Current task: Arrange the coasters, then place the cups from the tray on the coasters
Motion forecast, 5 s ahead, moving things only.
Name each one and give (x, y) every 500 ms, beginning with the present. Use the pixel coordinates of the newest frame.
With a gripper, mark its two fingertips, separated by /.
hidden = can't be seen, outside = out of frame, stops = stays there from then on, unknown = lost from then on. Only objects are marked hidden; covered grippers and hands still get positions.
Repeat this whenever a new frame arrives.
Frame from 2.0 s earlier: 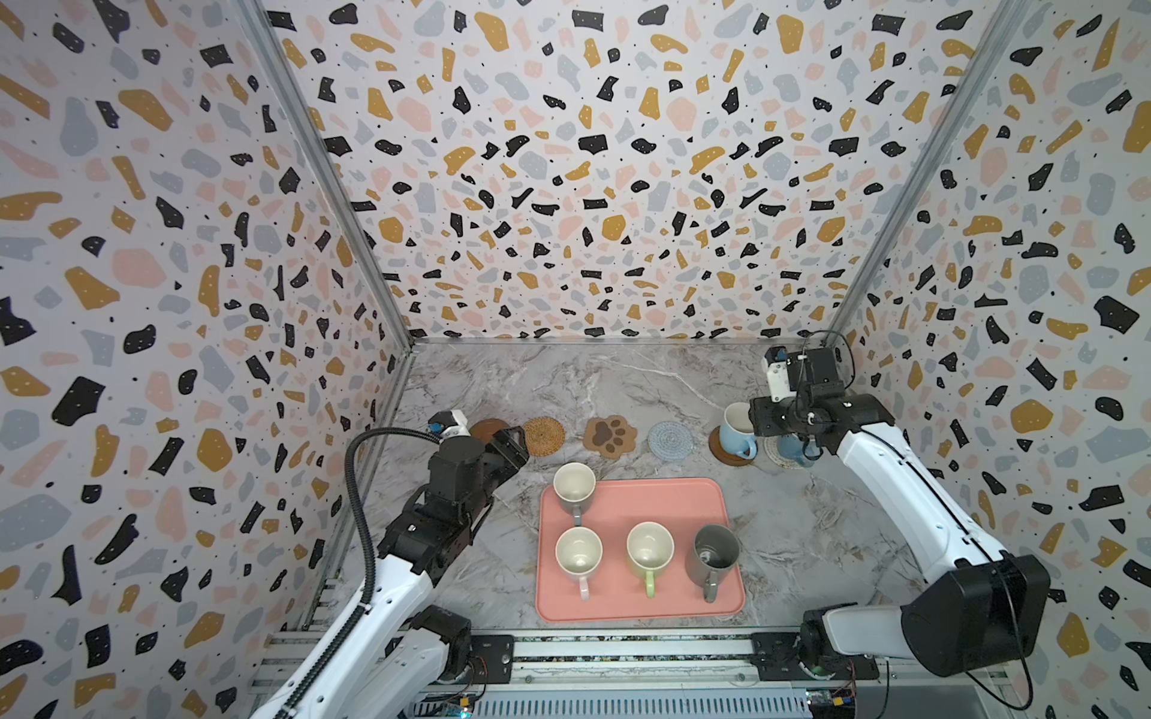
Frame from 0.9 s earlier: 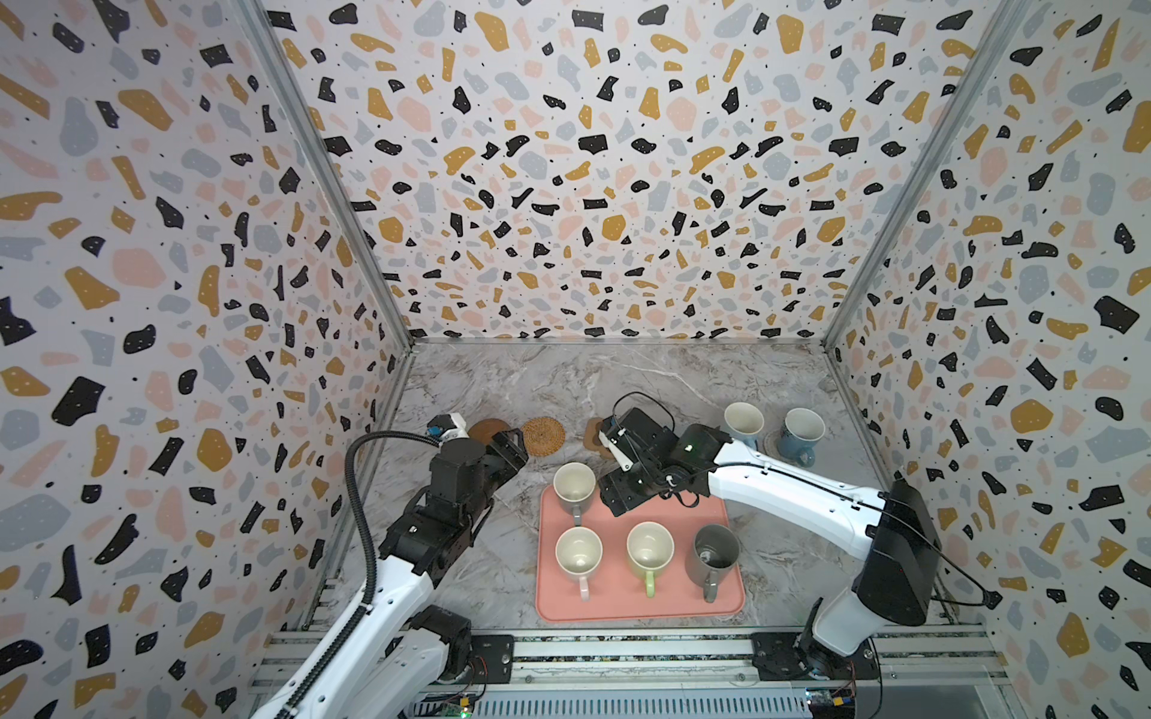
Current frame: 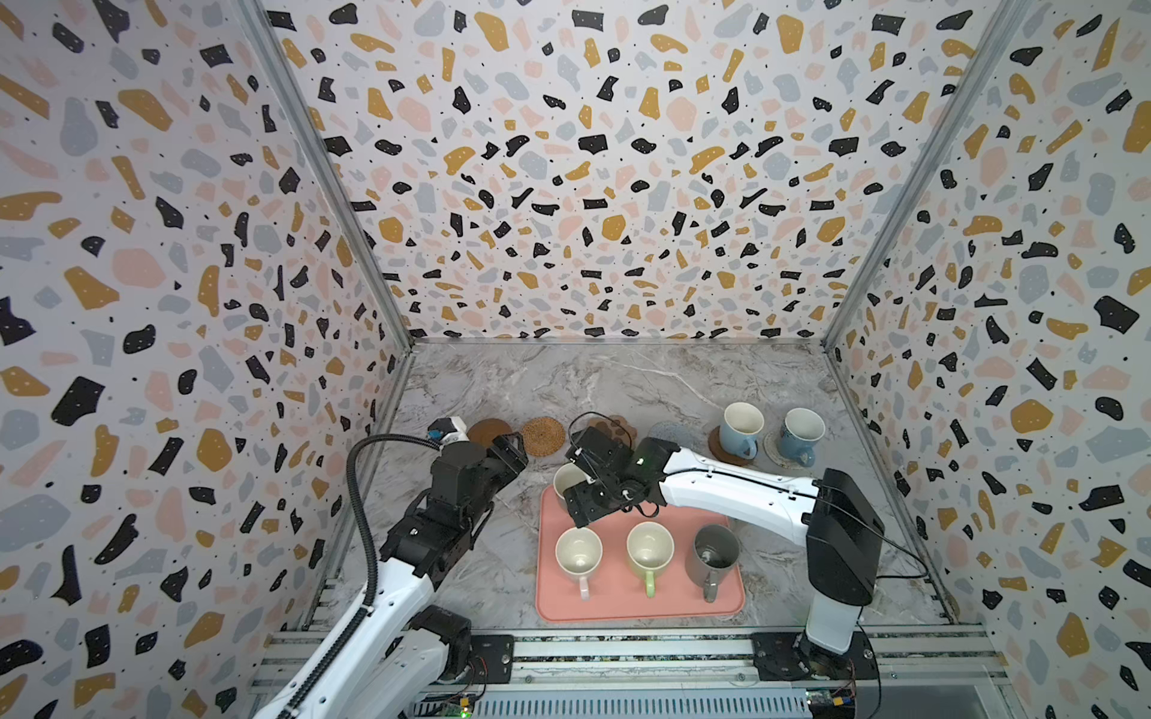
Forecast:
light gray mug with cream interior: (574, 489) (574, 489) (574, 489) (574, 489) (574, 489) (575, 489) (579, 488) (582, 484) (587, 479) (611, 457) (648, 425)
right gripper: (565, 498)/(579, 525) (571, 498)/(586, 523) (578, 498)/(593, 522) (581, 499)/(595, 521) (580, 501)/(593, 520) (580, 503)/(591, 518) (582, 504)/(591, 515) (584, 501)/(593, 512) (588, 496)/(597, 508) (609, 473)/(618, 485) (643, 443)/(652, 451)

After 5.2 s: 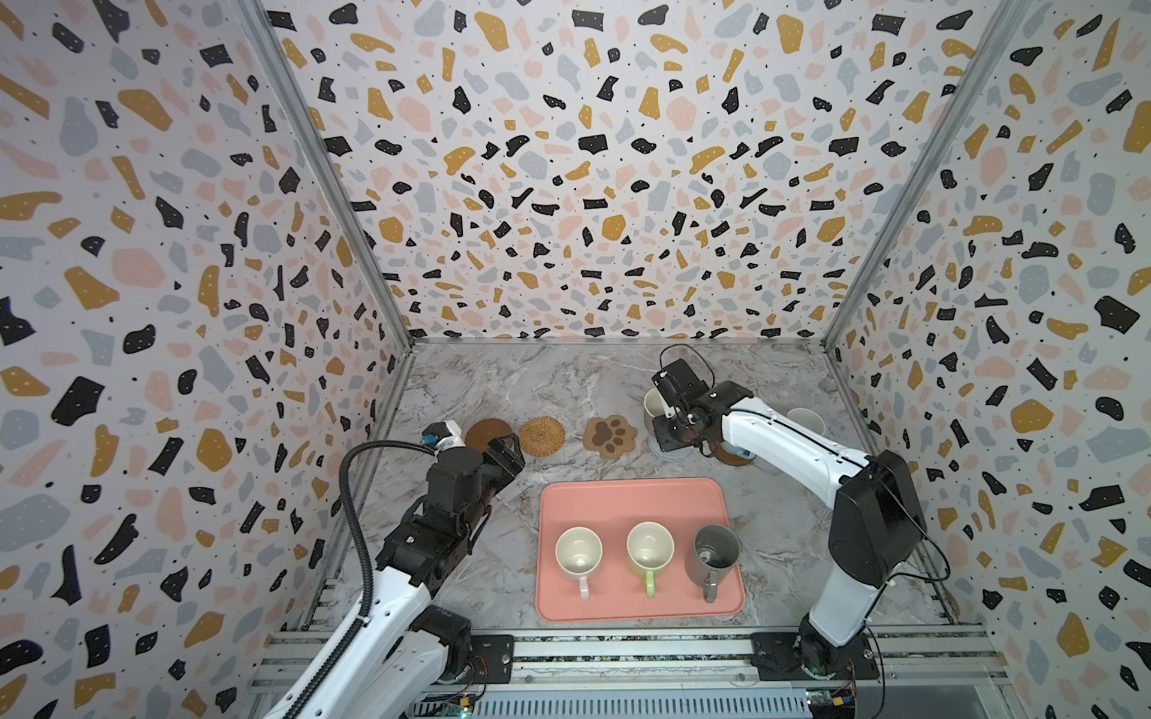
right gripper: (658, 430)/(667, 437) (663, 431)/(672, 438) (666, 432)/(675, 439) (669, 434)/(678, 441) (669, 434)/(678, 443) (666, 430)/(676, 446) (664, 426)/(674, 448) (666, 423)/(674, 448) (674, 415)/(681, 444) (692, 415)/(698, 443) (710, 415)/(715, 442)

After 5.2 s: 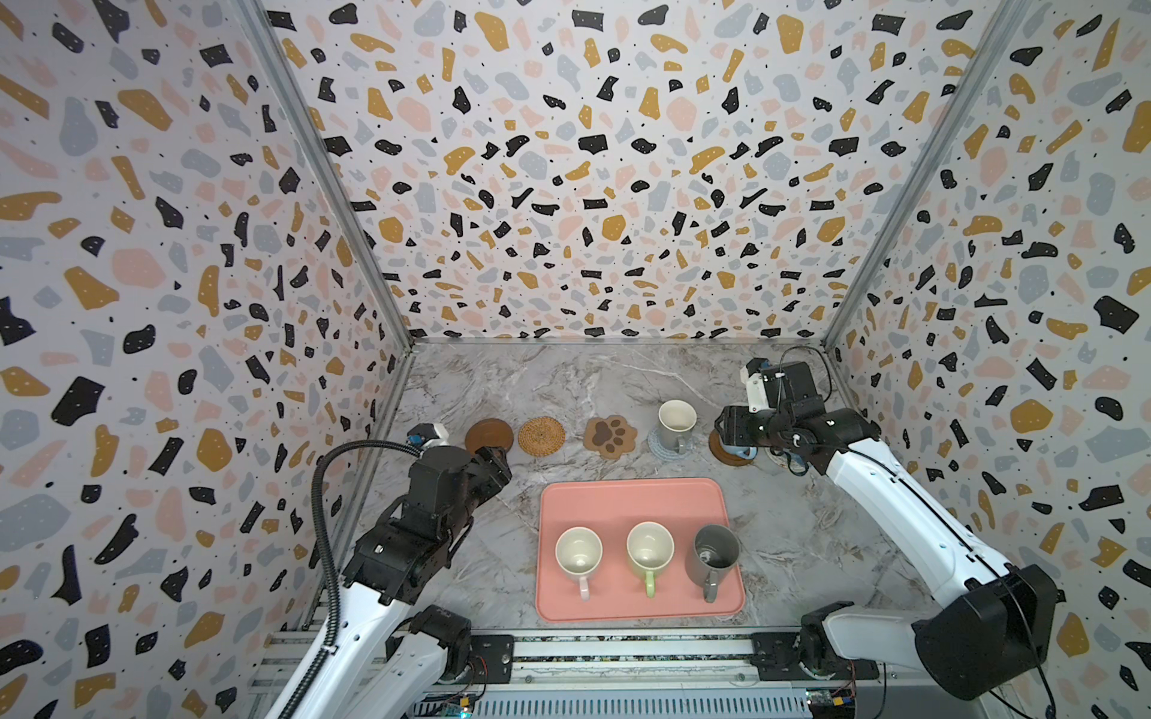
left gripper: (500, 449)/(509, 476) (530, 479)/(531, 511) (579, 491)/(579, 525) (645, 526)/(643, 557) (676, 555)/(673, 587) (677, 569)/(674, 602) (647, 567)/(644, 599) (615, 575)/(612, 606) (596, 573)/(604, 594) (586, 572)/(603, 579) (584, 566)/(598, 571)
right gripper: (718, 415)/(721, 442) (718, 420)/(723, 447) (720, 419)/(724, 448) (724, 419)/(728, 448) (728, 421)/(731, 450) (731, 423)/(734, 452) (732, 425)/(736, 453) stops

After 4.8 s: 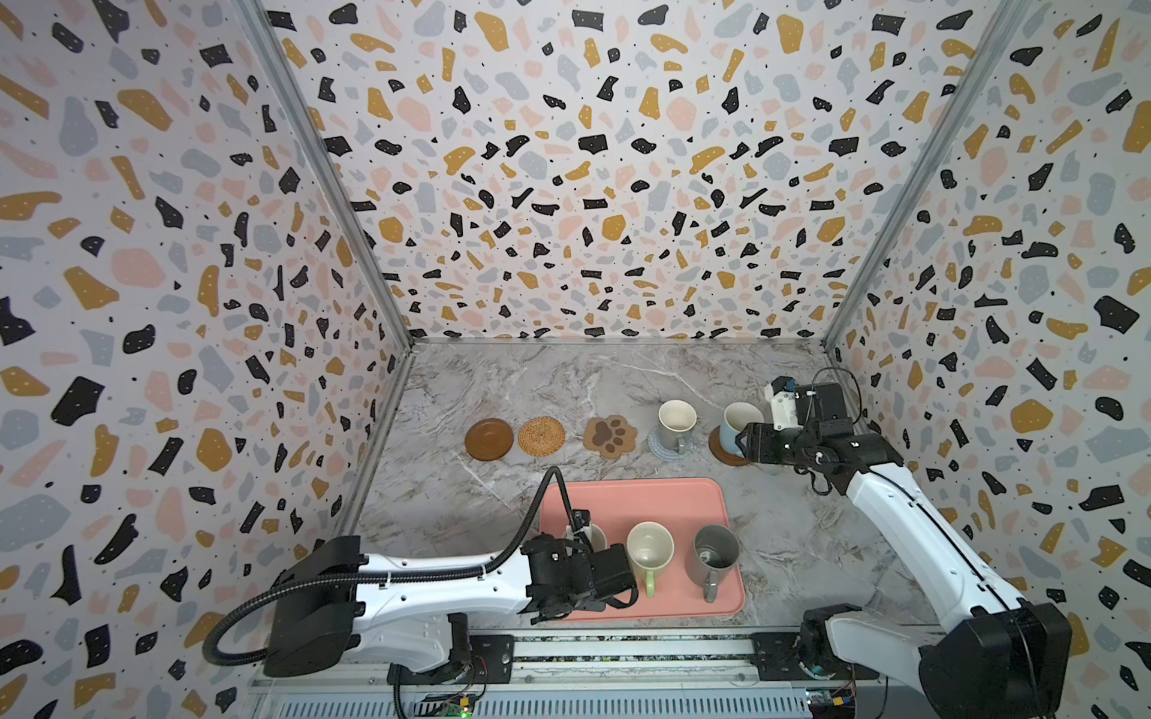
pale pink mug: (586, 552) (586, 542) (586, 530) hidden hidden hidden hidden hidden hidden hidden (611, 421)
left gripper: (584, 570)/(599, 575) (584, 560)/(598, 565) (587, 539)/(600, 544) (601, 492)/(613, 496) (610, 446)/(622, 448) (611, 432)/(624, 434) (609, 431)/(621, 433) (608, 433)/(621, 435) (606, 435)/(621, 436) (602, 434)/(625, 436) (602, 431)/(628, 430)

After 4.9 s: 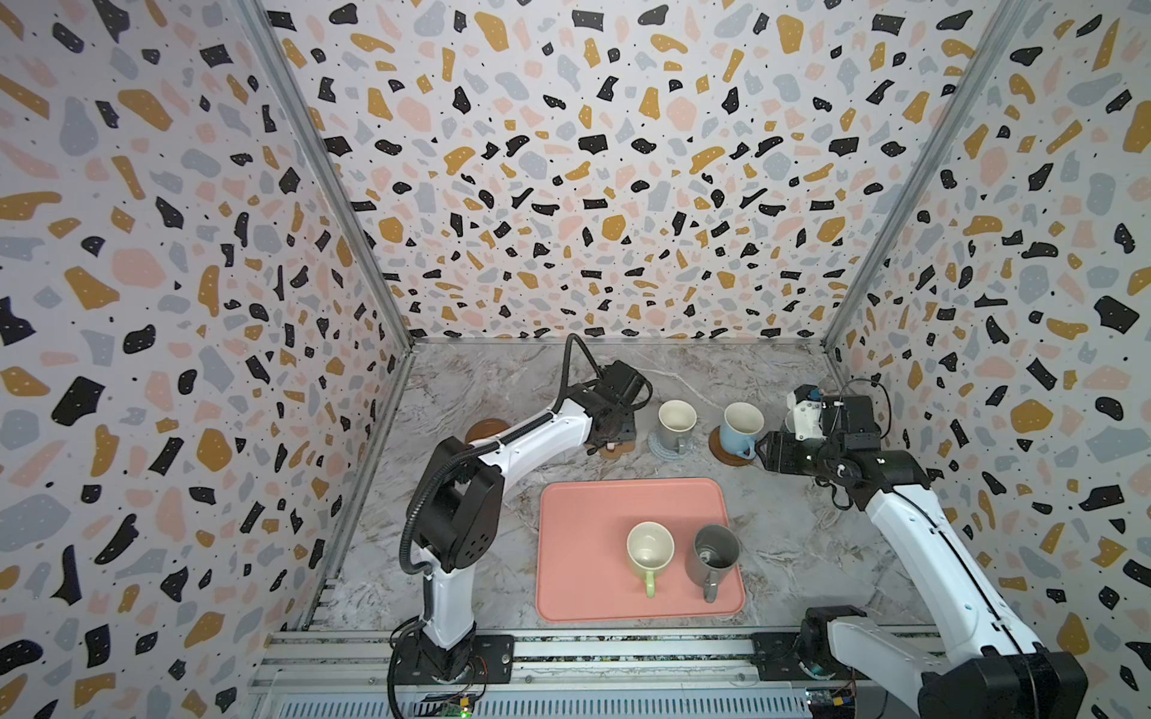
left gripper: (602, 431)/(628, 431) (601, 428)/(628, 426) (590, 433)/(615, 432) (579, 439)/(602, 439) (627, 512)/(635, 534) (649, 556)/(656, 582) (655, 581)/(671, 599) (646, 579)/(669, 588) (642, 570)/(659, 576) (641, 567)/(654, 572) (638, 565)/(651, 571)

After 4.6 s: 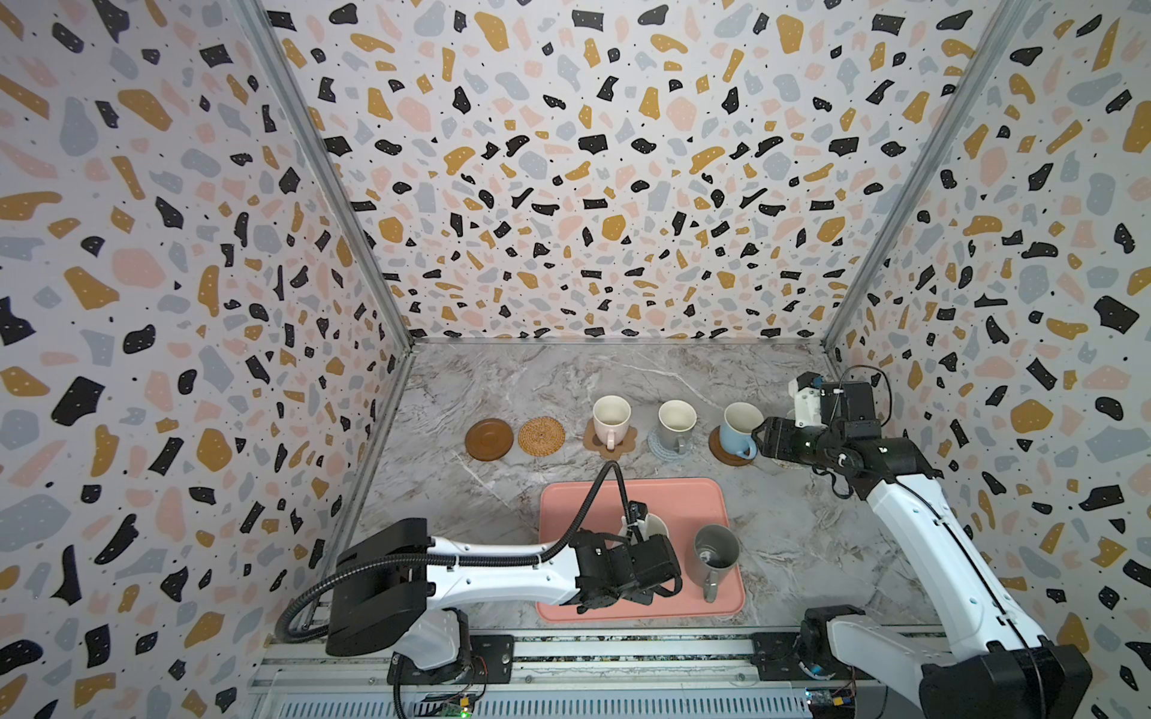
light green mug: (644, 543) (640, 542) (630, 532) (610, 511) hidden hidden hidden hidden hidden hidden hidden
left gripper: (640, 566)/(653, 572) (638, 565)/(650, 570) (629, 552)/(641, 558) (609, 531)/(621, 536) (591, 508)/(604, 512) (574, 486)/(586, 490) (560, 464)/(572, 466) (548, 446)/(560, 448) (539, 439)/(551, 441) stops

